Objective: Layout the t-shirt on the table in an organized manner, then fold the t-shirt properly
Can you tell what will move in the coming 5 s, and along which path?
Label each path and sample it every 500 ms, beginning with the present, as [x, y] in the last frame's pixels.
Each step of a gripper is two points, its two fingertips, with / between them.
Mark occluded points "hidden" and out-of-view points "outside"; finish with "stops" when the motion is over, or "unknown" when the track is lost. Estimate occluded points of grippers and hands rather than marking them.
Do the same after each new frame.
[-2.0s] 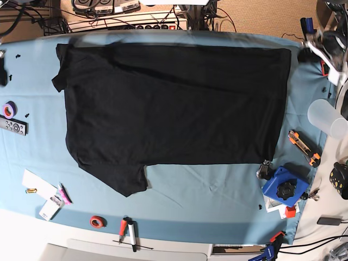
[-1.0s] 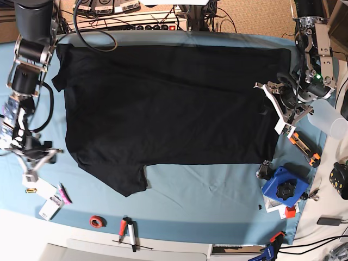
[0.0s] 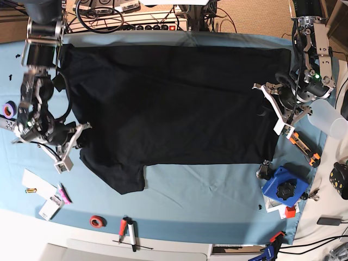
black t-shirt: [170, 108] [175, 106] [175, 106] [175, 106] [175, 106] [175, 106] [174, 107] [176, 104] stops
robot's left gripper: [267, 120]/[256, 114] [267, 120]/[256, 114] [266, 120]/[255, 115] [266, 120]/[255, 115] [262, 119]/[250, 114] [256, 119]/[245, 114] stops
robot's right gripper: [85, 137]/[84, 137] [106, 102]/[105, 102] [105, 95]/[103, 96] [92, 139]/[85, 144] [92, 153]/[80, 154] [114, 142]/[104, 144] [93, 159]/[92, 159] [113, 158]/[112, 159] [143, 134]/[138, 142] [124, 169]/[115, 174] [127, 150]/[119, 154]

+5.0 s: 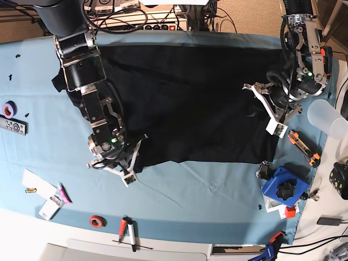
robot's left gripper: [256, 120]/[245, 115] [256, 120]/[245, 115] [256, 120]/[245, 115] [256, 120]/[245, 115] [256, 120]/[245, 115] [256, 120]/[245, 115] [256, 120]/[245, 115] [256, 120]/[245, 115] [257, 120]/[245, 115] [256, 120]/[245, 115] [257, 158]/[245, 154]
robot's right gripper: [127, 150]/[119, 154] [134, 152]/[134, 152] [137, 162]/[136, 162] [139, 132]/[130, 137] [160, 118]/[152, 124] [173, 143]/[164, 151] [148, 148]/[138, 153] [148, 138]/[139, 144] [152, 138]/[151, 138] [143, 166]/[142, 167] [88, 171]/[87, 172]

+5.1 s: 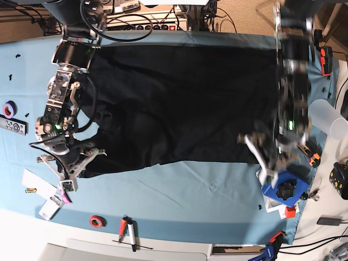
black t-shirt: [173, 105] [173, 105] [172, 106] [171, 106] [171, 104] [172, 97] [169, 85] [171, 83] stops
robot's left gripper: [260, 170]/[248, 166] [270, 165]/[258, 162] [268, 154]/[265, 153] [263, 164]/[262, 163] [268, 165]/[266, 164] [281, 137]/[279, 136] [279, 117]/[277, 116] [278, 106]/[276, 106] [279, 106]/[277, 105] [279, 95]/[274, 94] [285, 115]/[270, 110]
robot's right gripper: [83, 168]/[82, 168] [70, 160]/[69, 160] [70, 159]/[69, 159] [62, 173]/[61, 173] [59, 161]/[58, 161] [64, 138]/[63, 139] [42, 109]/[42, 108] [48, 84]/[47, 84] [55, 71]/[54, 71] stops

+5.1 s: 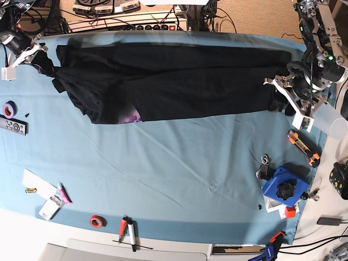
black t-shirt: [171, 82] [171, 82] [171, 82] [171, 82] [180, 86] [193, 88] [181, 87] [168, 86] stops
robot's left gripper: [284, 117]/[269, 112] [287, 94]/[272, 91] [282, 85]/[269, 84] [264, 80]/[260, 80] [290, 98]/[288, 98] [287, 101]/[284, 100] [249, 99]/[246, 97] [206, 104]/[203, 102] [186, 101]/[184, 99] [189, 116]/[174, 105] [212, 111]/[205, 108]
robot's right gripper: [55, 69]/[54, 69] [56, 69]/[52, 69] [57, 69]/[52, 69] [57, 69]/[52, 69] [56, 69]/[52, 69] [54, 82]/[49, 82] [54, 83]/[49, 83] [53, 86]/[48, 86] [51, 94]/[47, 94] stops

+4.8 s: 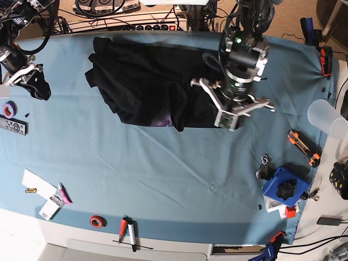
black t-shirt: [166, 86] [166, 86] [166, 86] [166, 86] [167, 86] [167, 86] [170, 86] [169, 89] [113, 99] [126, 99] [140, 98]
black cable tie: [251, 80] [251, 80] [251, 80] [251, 80] [251, 80] [251, 80] [251, 80] [250, 80] hidden [186, 78] [186, 78]
robot's left gripper: [225, 128]/[217, 126] [185, 85]/[178, 81] [167, 79]/[160, 74] [176, 72]/[170, 68] [170, 81]/[164, 76] [170, 82]/[164, 77] [170, 84]/[164, 79] [170, 84]/[164, 79] [183, 94]/[176, 89] [257, 113]/[252, 112] [256, 115]/[251, 114]
robot's right gripper: [51, 94]/[47, 94] [51, 94]/[47, 94] [49, 96]/[44, 96] [46, 99]/[42, 100] [57, 94]/[48, 95] [112, 75]/[101, 77] [126, 75]/[116, 77] [115, 86]/[113, 86] [53, 107]/[50, 107] [86, 118]/[83, 119] [148, 94]/[145, 96]

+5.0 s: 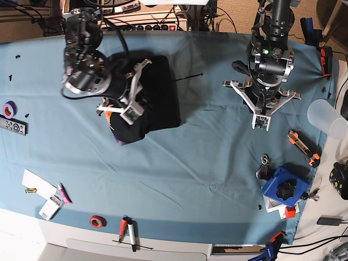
robot's left gripper: [256, 115]/[251, 114] [255, 115]/[250, 114] [242, 116]/[237, 115] [175, 104]/[173, 103] [137, 113]/[136, 111] [164, 108]/[164, 107] [199, 121]/[198, 120] [177, 116]/[177, 116] [150, 101]/[149, 101] [132, 95]/[131, 95] [161, 93]/[161, 92]
robot's right gripper: [148, 94]/[145, 96] [168, 92]/[161, 100] [157, 116]/[148, 124] [107, 116]/[98, 118] [98, 111]/[89, 113] [98, 112]/[89, 113] [98, 115]/[89, 116] [98, 119]/[88, 120] stops

